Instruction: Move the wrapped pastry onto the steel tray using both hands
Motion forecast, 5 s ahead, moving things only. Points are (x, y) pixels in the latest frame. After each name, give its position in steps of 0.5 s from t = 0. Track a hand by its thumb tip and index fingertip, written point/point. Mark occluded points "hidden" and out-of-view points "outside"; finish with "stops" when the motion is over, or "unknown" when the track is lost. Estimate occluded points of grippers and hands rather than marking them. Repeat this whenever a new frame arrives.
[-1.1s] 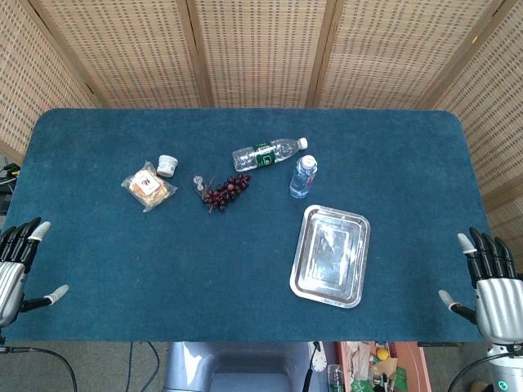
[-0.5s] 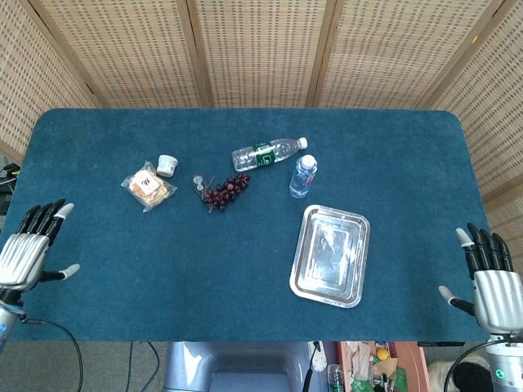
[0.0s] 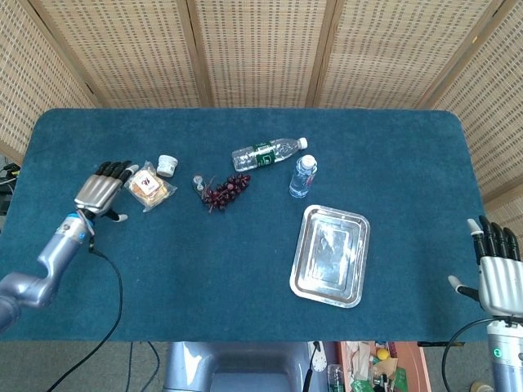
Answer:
wrapped pastry: (149, 186) (150, 189) (164, 200) (192, 223) (236, 263) (242, 268) (242, 268) (242, 268) (246, 267) (284, 251) (331, 231)
left robot hand: (127, 216)/(137, 167) (144, 208)/(151, 167) (156, 215)/(167, 180) (180, 235)/(200, 202) (215, 263)/(244, 232) (176, 239)/(196, 188) (87, 241)/(69, 182) (70, 245)/(48, 185) (72, 246)/(51, 186) (76, 246)/(56, 187) (79, 251)/(62, 191)
right robot hand: (449, 278)/(469, 220) (452, 276)/(472, 218) (453, 276)/(473, 219) (455, 277)/(476, 220) (454, 278)/(475, 220) (415, 278)/(418, 225) (299, 278)/(279, 257) (247, 284)/(224, 277) (244, 280)/(227, 275) (277, 264)/(264, 261) (334, 250)/(322, 239)

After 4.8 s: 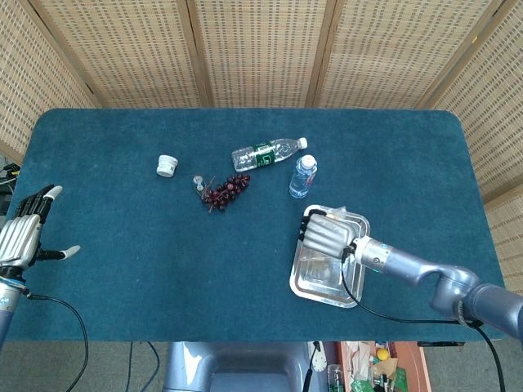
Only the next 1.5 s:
left robot hand: (79, 247)/(61, 188) (80, 256)/(62, 196) (80, 264)/(64, 204) (80, 271)/(65, 210)
right robot hand: (320, 246)/(306, 242) (355, 257)/(347, 235) (389, 269)/(389, 228) (417, 278)/(422, 222)

